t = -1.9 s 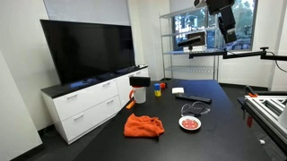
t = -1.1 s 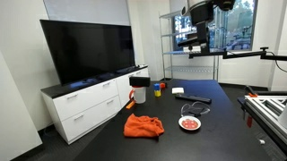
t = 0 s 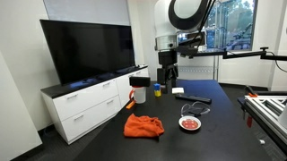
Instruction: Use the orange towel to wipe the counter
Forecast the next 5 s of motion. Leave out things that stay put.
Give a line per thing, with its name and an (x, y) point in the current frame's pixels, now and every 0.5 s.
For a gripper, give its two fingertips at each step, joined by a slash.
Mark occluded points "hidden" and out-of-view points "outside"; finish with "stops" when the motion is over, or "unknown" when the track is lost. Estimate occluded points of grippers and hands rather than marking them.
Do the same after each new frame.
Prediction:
orange towel: (143, 127) (143, 127) (143, 127) (143, 127) (143, 125) (143, 122) (149, 116) (159, 108) (165, 103) (165, 105) (156, 118)
gripper: (174, 87)/(165, 93) (160, 100)/(151, 107) (151, 111)/(142, 120) (149, 118)/(140, 129) (149, 123)/(144, 130) (145, 121)/(144, 122) (151, 117)/(151, 118) (161, 107)/(161, 108) (167, 101)/(167, 101) (168, 104)/(167, 104) (159, 114)/(158, 115)

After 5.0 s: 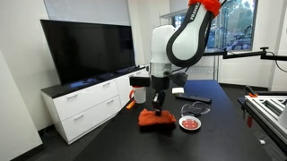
orange towel: (156, 118) (151, 121) (157, 113) (161, 106) (161, 106) (158, 112) (152, 123) (151, 122) (155, 113) (158, 108) (158, 108)
gripper: (159, 114)/(158, 115) (154, 118)/(153, 118) (158, 112)/(158, 112) (164, 104)/(163, 105) (164, 102)/(164, 103) (159, 112)/(159, 113) (154, 121)/(154, 122) (154, 120)/(153, 121) (158, 109)/(157, 110) (160, 106)/(159, 106) (162, 105)/(159, 108)

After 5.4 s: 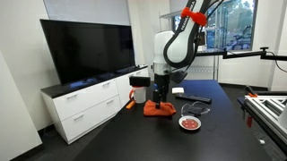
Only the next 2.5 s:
gripper: (164, 102)/(158, 109) (165, 101)/(159, 109) (167, 87)/(161, 93) (173, 78)/(168, 83) stops

